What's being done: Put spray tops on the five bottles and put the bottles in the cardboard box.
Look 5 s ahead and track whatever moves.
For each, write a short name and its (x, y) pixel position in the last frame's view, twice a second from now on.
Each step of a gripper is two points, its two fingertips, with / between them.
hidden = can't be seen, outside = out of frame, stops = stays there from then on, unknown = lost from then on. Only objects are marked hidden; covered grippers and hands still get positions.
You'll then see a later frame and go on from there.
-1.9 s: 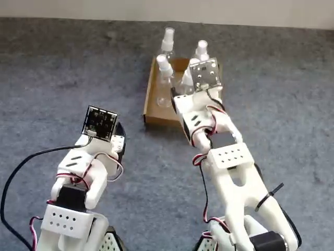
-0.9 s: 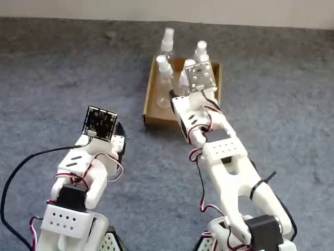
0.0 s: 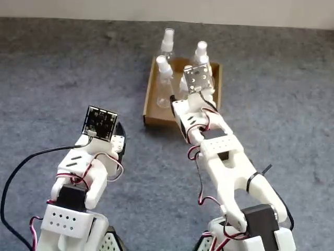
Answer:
clear spray bottle: (184, 92) (181, 93) (181, 95) (181, 97) (182, 98) stops
left gripper: (113, 122)/(119, 122) (113, 122)/(119, 122) (113, 121)/(119, 121) (113, 121)/(119, 121) (113, 121)/(119, 121) (113, 121)/(119, 121) (112, 121)/(119, 121) (111, 120)/(118, 120) (97, 119)/(105, 119) (50, 121)/(59, 118) (57, 136)/(64, 134)
right gripper: (172, 96)/(192, 93) (169, 97)/(189, 94) (169, 99)/(189, 96) (169, 101)/(189, 98) (169, 104)/(192, 99) (170, 107)/(195, 101) (172, 109)/(197, 103) (180, 117)/(206, 111) (198, 144)/(221, 139) (205, 162)/(223, 158) (213, 169)/(224, 166)

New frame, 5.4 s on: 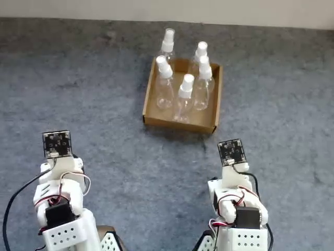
left gripper: (62, 148)/(68, 147) (69, 167)/(74, 167) (70, 170)/(75, 170) (70, 170)/(75, 170) (70, 170)/(75, 170) (91, 170)/(96, 171) (98, 169)/(103, 171) stops

